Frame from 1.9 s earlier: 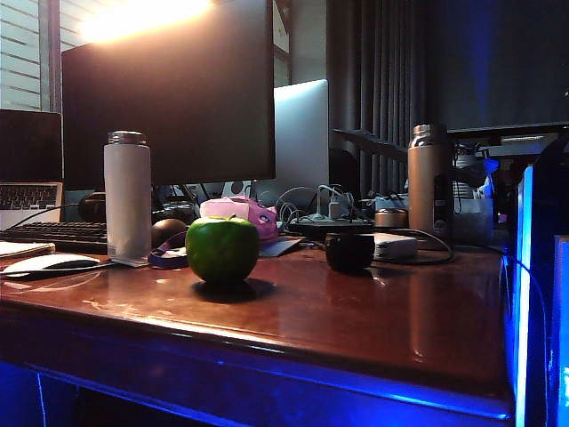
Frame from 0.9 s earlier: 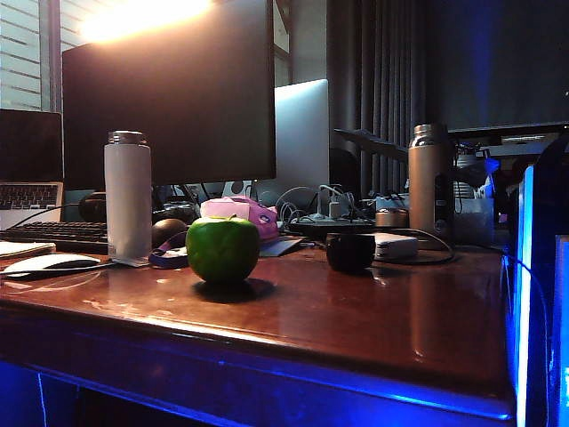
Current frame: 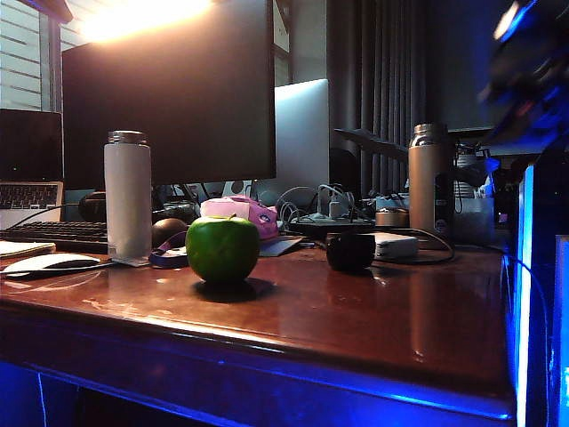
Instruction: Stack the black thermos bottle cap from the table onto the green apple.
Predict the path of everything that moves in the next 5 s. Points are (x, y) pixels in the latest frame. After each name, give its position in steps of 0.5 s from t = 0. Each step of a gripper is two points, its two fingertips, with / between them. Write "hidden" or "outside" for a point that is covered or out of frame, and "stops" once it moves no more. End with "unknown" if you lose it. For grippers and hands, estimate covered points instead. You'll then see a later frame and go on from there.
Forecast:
black thermos bottle cap: (350, 252) (350, 252) (350, 252) (349, 252) (349, 252) (337, 254) (333, 254) (333, 254) (333, 249) (328, 193) (289, 150)
robot's left gripper: (82, 24)/(82, 24) (88, 16)/(88, 16) (91, 11)/(91, 11) (91, 11)/(91, 11) (94, 6)/(94, 6) stops
robot's right gripper: (498, 127)/(500, 127) (442, 130)/(449, 131) (369, 196)/(414, 200) (347, 209)/(388, 211) (338, 220)/(375, 222) (319, 233)/(354, 226) (318, 240)/(355, 230) (319, 242)/(356, 230) (322, 234)/(352, 224) (321, 180)/(352, 173) (285, 131)/(318, 134)

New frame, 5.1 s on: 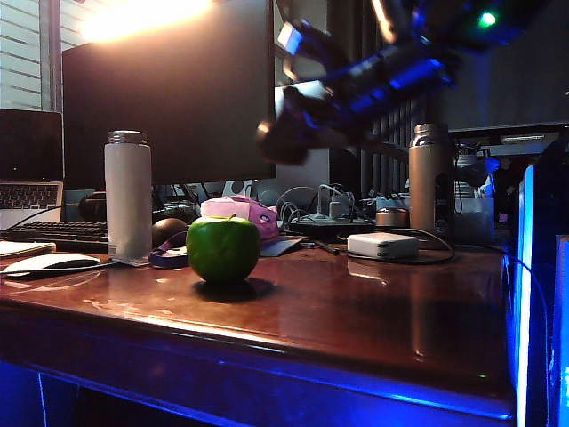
black thermos bottle cap: (283, 143) (244, 159) (229, 172) (224, 188) (226, 196) stops
robot's right gripper: (273, 121)/(306, 126) (232, 136)/(266, 142) (220, 157)/(255, 155) (207, 166)/(242, 163) (216, 177)/(251, 171) (216, 178)/(252, 172) (213, 178)/(249, 172) (209, 180)/(253, 173) (209, 180)/(253, 173) (209, 180)/(253, 173) (207, 175)/(250, 168)

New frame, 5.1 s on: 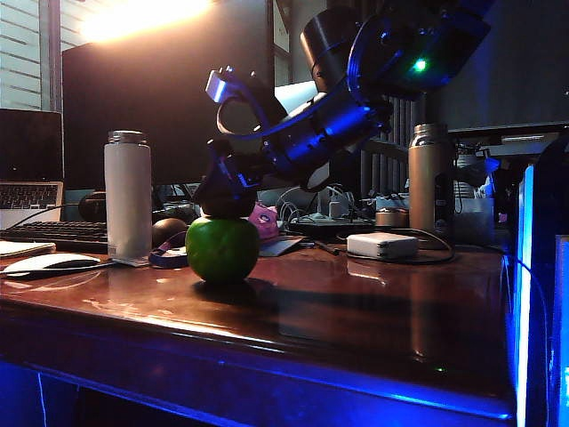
robot's left gripper: (95, 3)/(95, 3) (95, 3)/(95, 3) (95, 3)/(95, 3) (95, 3)/(95, 3) outside outside outside outside outside outside outside
robot's right gripper: (206, 175)/(249, 168) (205, 173)/(248, 167) (203, 164)/(246, 158) (203, 129)/(247, 126) outside outside outside outside outside outside outside

